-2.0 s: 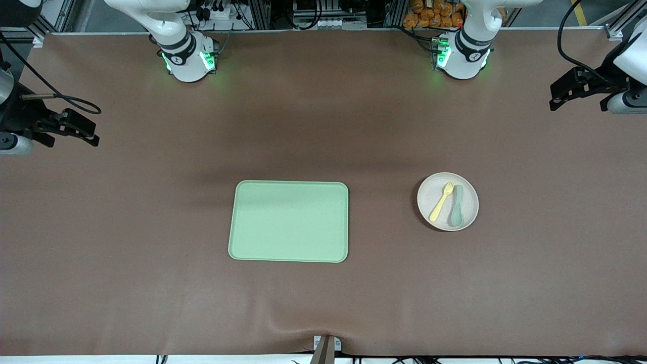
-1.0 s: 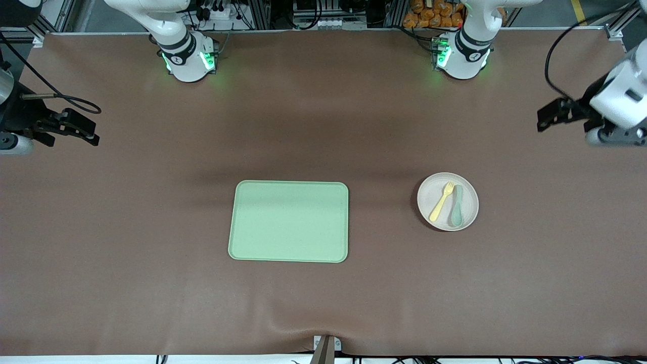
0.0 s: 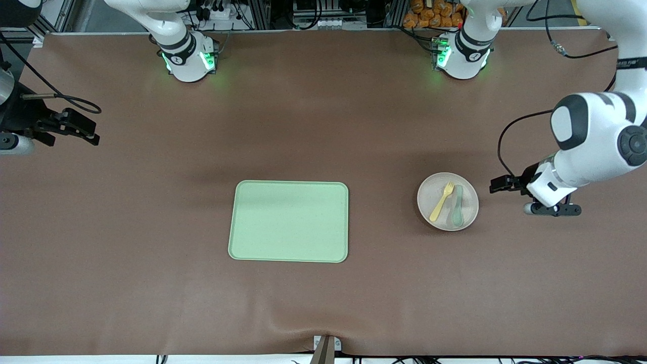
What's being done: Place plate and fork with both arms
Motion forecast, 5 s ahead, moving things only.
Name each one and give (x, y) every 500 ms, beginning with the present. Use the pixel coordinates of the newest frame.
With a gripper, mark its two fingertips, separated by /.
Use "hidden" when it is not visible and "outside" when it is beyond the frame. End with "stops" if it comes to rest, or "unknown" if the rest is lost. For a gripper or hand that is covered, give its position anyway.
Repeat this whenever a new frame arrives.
round beige plate: (448, 201) (448, 201) (448, 201) (448, 201) (448, 201) (448, 201) (447, 204) (439, 211) (421, 223) (383, 232) (339, 229)
yellow fork: (442, 201) (442, 201) (442, 201) (442, 201) (442, 201) (442, 201) (441, 204) (434, 211) (417, 222) (379, 232) (335, 229)
green spoon: (457, 206) (457, 206) (457, 206) (457, 206) (457, 206) (457, 206) (457, 208) (450, 216) (433, 228) (396, 237) (351, 232)
robot's left gripper: (492, 190)/(521, 191) (483, 200)/(504, 202) (478, 203)/(495, 204) (473, 205)/(487, 206) (471, 205)/(482, 205) (472, 205)/(477, 205) (474, 206)/(475, 206) (468, 213)/(469, 214) (456, 228)/(457, 228) (412, 234)/(413, 234) (366, 225)/(367, 225)

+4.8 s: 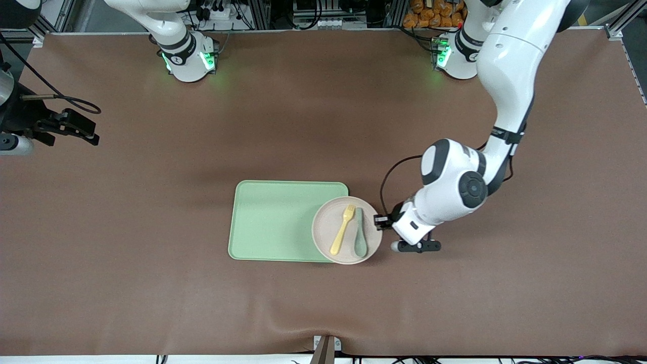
round beige plate: (347, 230) (322, 227) (314, 225) (309, 225) stops
yellow fork: (343, 230) (319, 227) (311, 224) (306, 224) stops
green spoon: (360, 234) (334, 229) (327, 227) (321, 227) stops
robot's left gripper: (377, 227)/(378, 227) (350, 223)/(352, 223) (342, 221)/(343, 221) (333, 219)/(337, 219) (324, 227)/(347, 225) (375, 229)/(406, 223) (470, 209)/(504, 197) (543, 175)/(579, 167) (554, 162)/(593, 155) (560, 154)/(599, 146) (551, 156)/(590, 149)
robot's right gripper: (55, 142)/(96, 141) (57, 143)/(97, 143) (57, 143)/(97, 143) (62, 147)/(102, 147) (88, 150)/(125, 147) (127, 179)/(163, 175) (211, 208)/(245, 209) (258, 223)/(288, 227) (282, 222)/(301, 225) (290, 219)/(307, 222) (293, 219)/(308, 222)

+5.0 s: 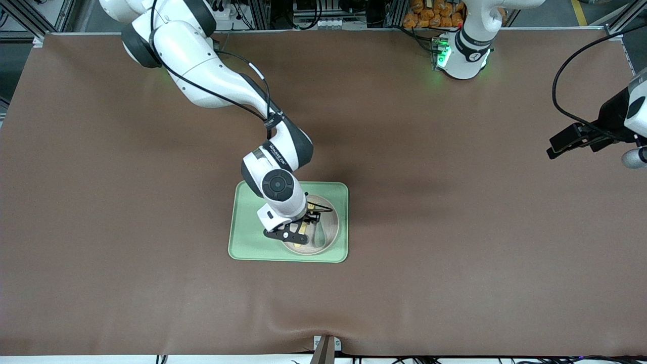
yellow fork: (304, 223) (304, 223) (304, 223) (304, 224) (296, 229) (279, 231) (271, 230) stops
robot's left gripper: (551, 156)/(590, 149) (543, 160)/(581, 154) (540, 158)/(579, 151) (540, 156)/(579, 149) (545, 156)/(585, 150) (563, 150)/(604, 145) (559, 151)/(601, 146) (548, 150)/(590, 147) (540, 153)/(582, 151) (534, 147)/(578, 147) (537, 140)/(581, 141)
robot's right gripper: (293, 219)/(308, 222) (295, 219)/(309, 222) (300, 216)/(313, 218) (303, 216)/(310, 217) (296, 219)/(302, 221) (271, 229)/(278, 231) (254, 234)/(254, 234) (239, 233)/(244, 234) (175, 236)/(201, 239) (116, 214)/(150, 217) (88, 169)/(124, 172)

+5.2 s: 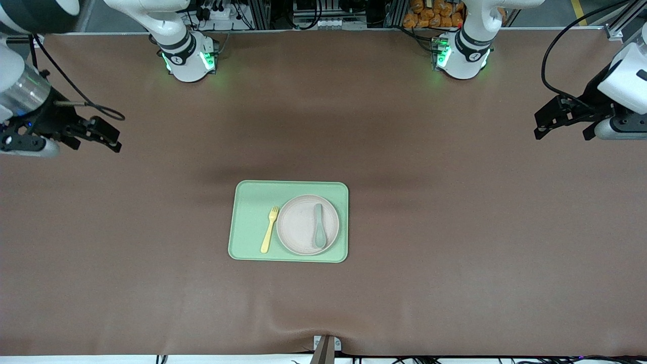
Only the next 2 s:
robot's right gripper: (80, 147)/(118, 150) (60, 152)/(99, 156) (49, 153)/(90, 154) (51, 150)/(93, 148) (52, 149)/(93, 148)

